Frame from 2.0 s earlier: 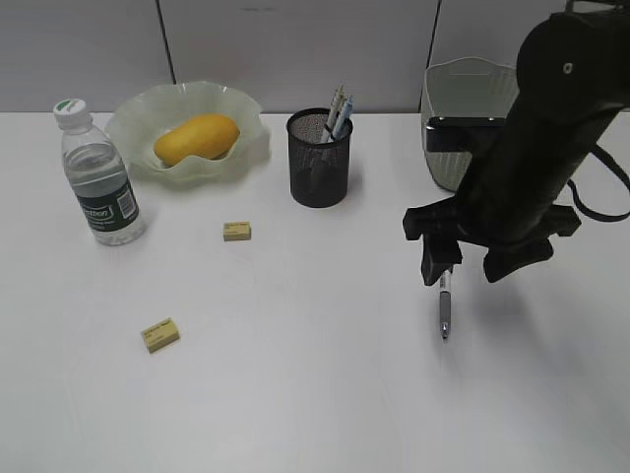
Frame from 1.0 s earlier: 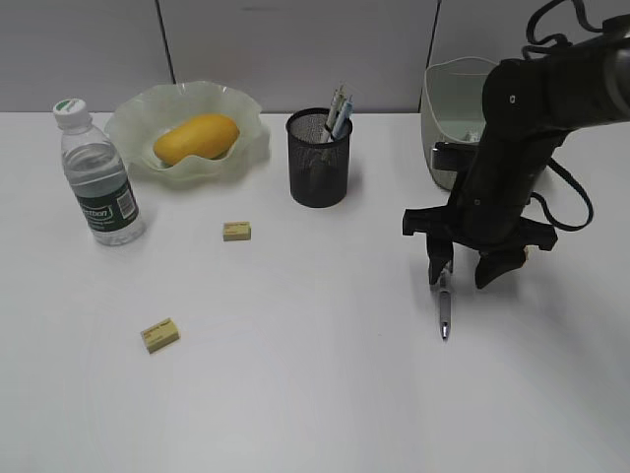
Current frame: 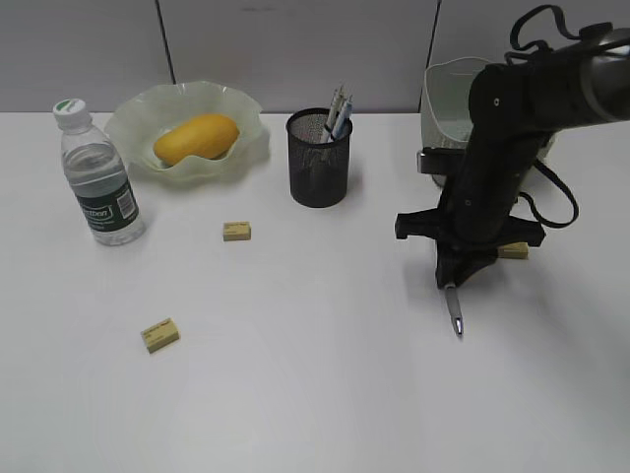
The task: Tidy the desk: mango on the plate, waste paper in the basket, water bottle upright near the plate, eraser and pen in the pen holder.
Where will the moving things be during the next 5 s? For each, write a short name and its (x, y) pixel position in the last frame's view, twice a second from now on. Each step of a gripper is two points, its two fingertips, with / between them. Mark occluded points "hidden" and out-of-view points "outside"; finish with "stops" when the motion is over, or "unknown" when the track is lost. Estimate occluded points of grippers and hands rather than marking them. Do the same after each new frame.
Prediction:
white pen with grey grip: (450, 289) (409, 211) (368, 134) (326, 56) (318, 94) (311, 137) (311, 144) stops
robot's right gripper: (442, 279)/(452, 279) (397, 99)/(407, 100) outside (323, 43)/(332, 44) (308, 81)/(318, 81) (294, 85)/(323, 80) (326, 119)/(357, 113) (378, 194)/(416, 182) (429, 178)/(475, 161) (550, 234)/(604, 209) outside

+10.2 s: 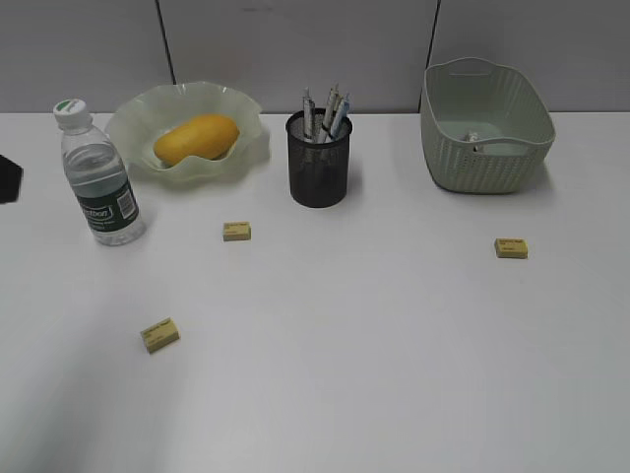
yellow eraser: (159, 335) (159, 335) (159, 335) (159, 335) (159, 335) (159, 335) (156, 334) (152, 333) (175, 291) (223, 202) (272, 112)
robot's left gripper: outside (75, 278)/(123, 290) (103, 287)/(144, 305) (120, 297)/(155, 320) (132, 303)/(164, 326) (145, 317)/(174, 343) (145, 317)/(171, 343) (150, 324)/(161, 335) (151, 331)/(163, 341) (214, 191)/(227, 199) (275, 82)/(290, 85)

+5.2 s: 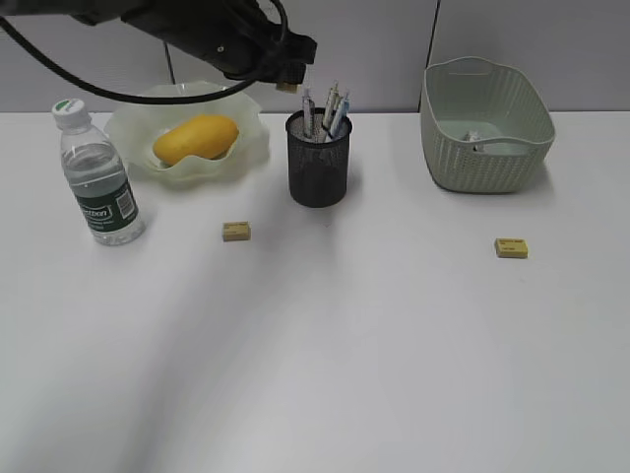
yellow eraser: (287, 84) (301, 107) (313, 143) (322, 181) stops
robot's left gripper: (284, 75)/(299, 76) (302, 100)/(317, 99) (300, 115)/(324, 114) (295, 68)/(331, 67) (273, 113)/(310, 121) (191, 177)/(231, 188) (180, 142)/(221, 150) (98, 179)/(142, 190) outside outside outside

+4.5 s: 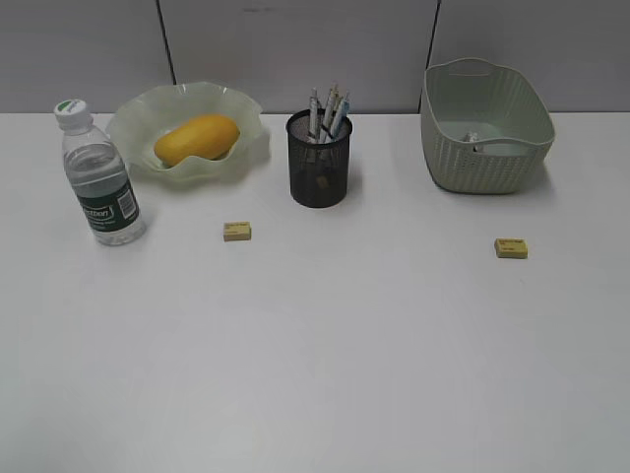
robot's right gripper: outside outside outside outside outside outside (563, 202)/(620, 201) (511, 234)/(559, 232) (493, 241)/(539, 239) (489, 251)/(531, 251) (498, 251)/(524, 251)

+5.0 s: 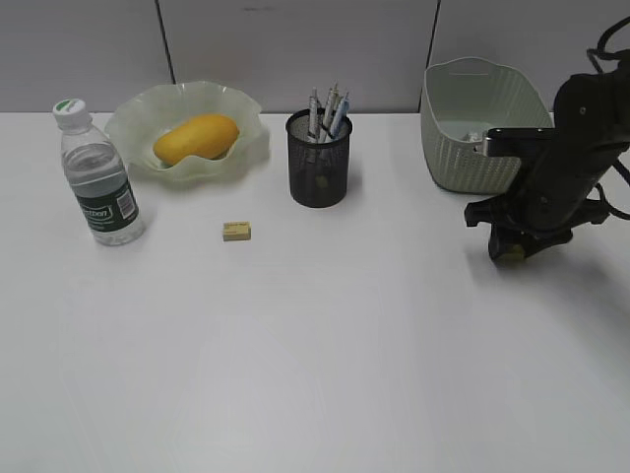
yellow eraser: (510, 252) (500, 166) (397, 30) (359, 68) (322, 106) hidden hidden (326, 177) stops
robot's right gripper: (498, 251)/(524, 251) (486, 174)/(514, 175) (376, 26)/(405, 27) (323, 47)/(349, 51) (308, 103)/(332, 106) (302, 105)/(338, 109) (328, 96)/(367, 92) (369, 72)/(412, 64) (448, 91)/(501, 79) (594, 248)/outside outside

